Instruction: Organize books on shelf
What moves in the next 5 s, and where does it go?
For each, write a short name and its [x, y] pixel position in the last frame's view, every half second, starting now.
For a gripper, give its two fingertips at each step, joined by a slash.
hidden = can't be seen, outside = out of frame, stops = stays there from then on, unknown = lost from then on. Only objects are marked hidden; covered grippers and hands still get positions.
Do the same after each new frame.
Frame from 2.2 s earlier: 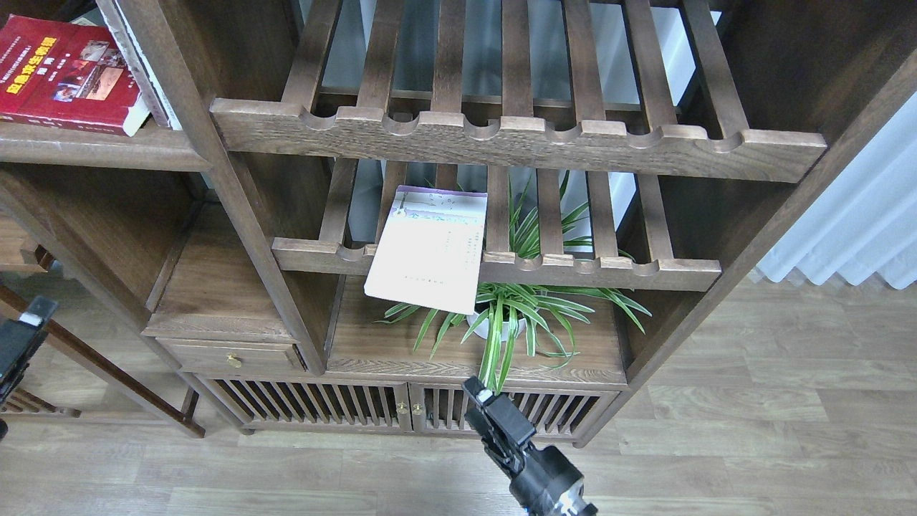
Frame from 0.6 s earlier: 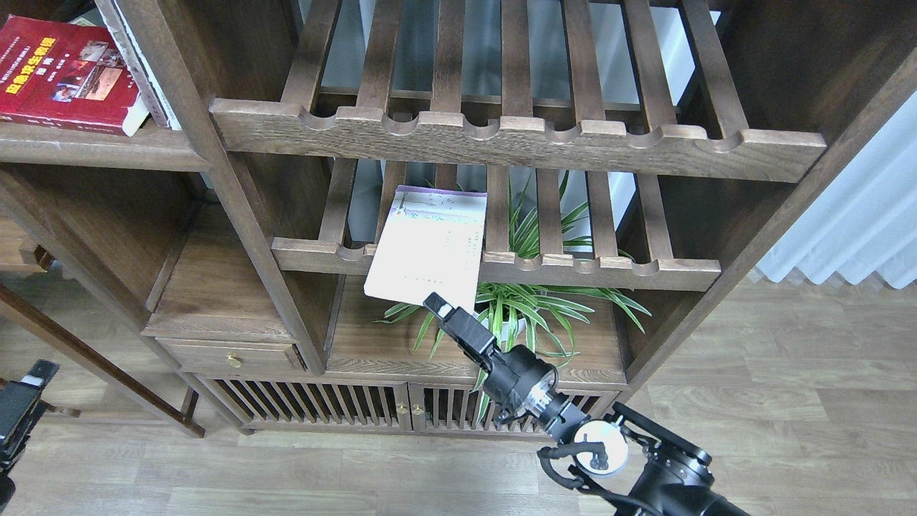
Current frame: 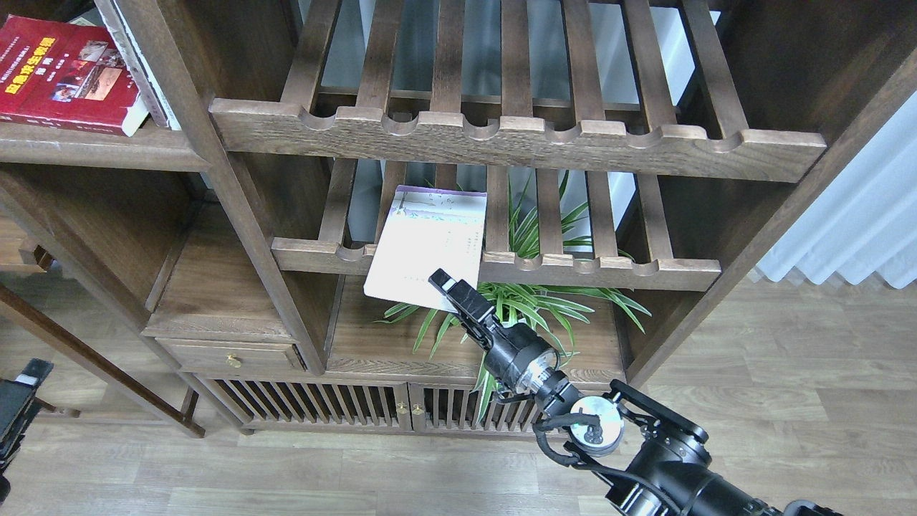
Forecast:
white and lavender book: [427, 249] [426, 248] [413, 279] [394, 337] [381, 384] [368, 418] [366, 424] [363, 430] stops
left gripper: [39, 363]/[39, 393] [34, 361]/[36, 393] [55, 365]/[54, 398] [132, 381]/[130, 419] [217, 395]/[211, 433] [285, 405]/[279, 439] [321, 409]/[310, 437] [350, 411]/[335, 434] [339, 425]/[325, 450] [313, 426]/[306, 457] [326, 425]/[317, 452]
right gripper: [434, 274]/[440, 300] [441, 259]/[447, 280] [433, 305]/[440, 323] [417, 369]/[426, 389] [403, 409]/[412, 426] [389, 440]/[401, 455] [386, 448]/[399, 463] [384, 453]/[397, 469] stops

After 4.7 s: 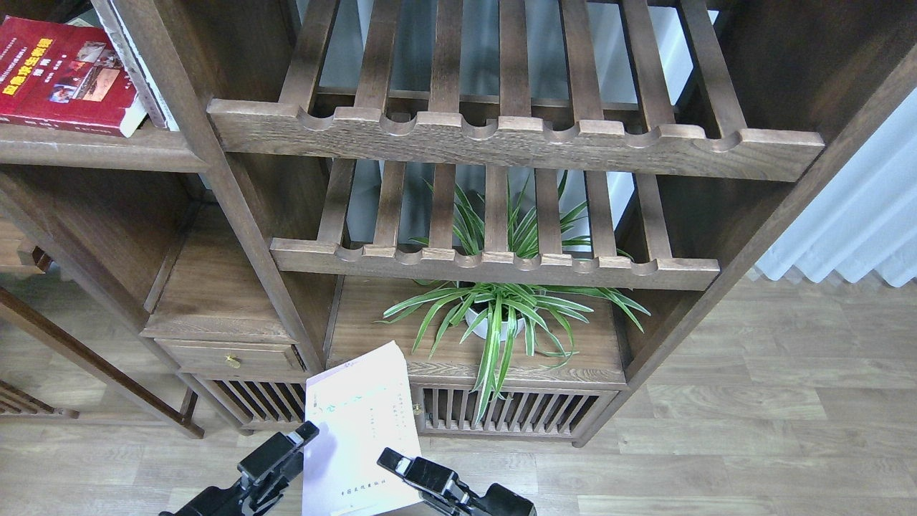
white and lavender book: [361, 434] [364, 433] [364, 431] [340, 418] [280, 389] [130, 314] [26, 206] hidden hidden hidden hidden
left gripper: [314, 427]/[307, 457] [334, 423]/[324, 448] [347, 419]/[335, 440] [323, 408]/[313, 426] [262, 379]/[253, 396] [136, 327]/[129, 344] outside outside outside outside outside
right gripper: [383, 456]/[396, 472] [385, 454]/[397, 470] [389, 446]/[400, 463] [389, 434]/[401, 453] [389, 431]/[402, 453] [398, 431]/[409, 455] [399, 437]/[410, 462] stops

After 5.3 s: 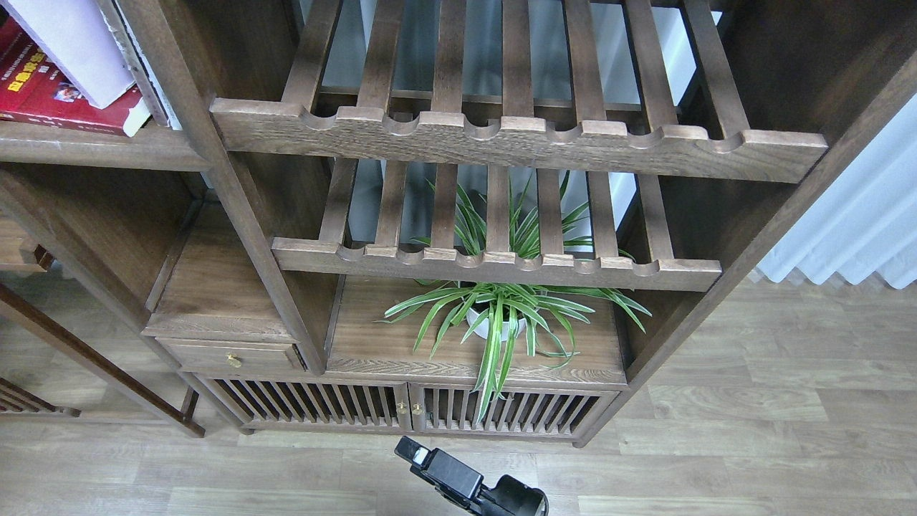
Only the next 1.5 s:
white and lavender book: [72, 34] [64, 37] [58, 45] [57, 52]
right gripper: [400, 443]/[410, 467] [405, 437]/[415, 462] [405, 436]/[415, 462] [410, 427]/[418, 453]

